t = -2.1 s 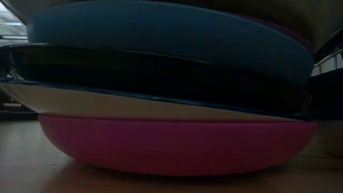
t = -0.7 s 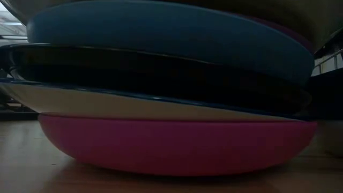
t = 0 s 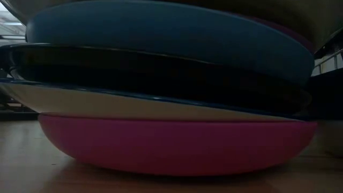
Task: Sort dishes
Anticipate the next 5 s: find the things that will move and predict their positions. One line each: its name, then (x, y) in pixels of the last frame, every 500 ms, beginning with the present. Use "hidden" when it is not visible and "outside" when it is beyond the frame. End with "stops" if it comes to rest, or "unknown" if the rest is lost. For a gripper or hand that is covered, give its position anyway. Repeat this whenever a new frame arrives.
pink plate: (177, 142) (177, 142) (177, 142) (178, 143) (185, 146) stops
white plate with blue rim: (153, 109) (153, 109) (153, 109) (154, 113) (158, 121) stops
glossy black plate: (157, 79) (157, 79) (157, 79) (160, 85) (171, 96) stops
blue plate: (170, 40) (170, 40) (170, 40) (175, 39) (189, 48) (189, 44) stops
purple plate: (185, 35) (185, 35) (185, 35) (196, 26) hidden hidden hidden hidden hidden hidden hidden
beige dish: (180, 11) (180, 11) (180, 11) (183, 5) (198, 8) (206, 3) (244, 7) (282, 12) (289, 14) (288, 14) (283, 16)

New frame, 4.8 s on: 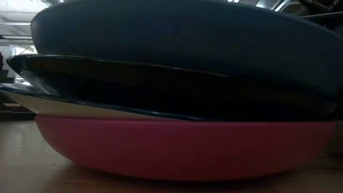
white plate with blue rim: (158, 120) (158, 120) (158, 120) (158, 120) (158, 118) (158, 116) (158, 114) stops
glossy black plate: (171, 94) (171, 94) (171, 94) (171, 94) (171, 91) (171, 85) (171, 80) (171, 77) stops
blue plate: (189, 44) (189, 44) (189, 44) (189, 44) (188, 41) (187, 33) (185, 26) (185, 23) stops
beige dish: (287, 15) (277, 17) (269, 19) (265, 19) hidden hidden hidden hidden hidden hidden hidden

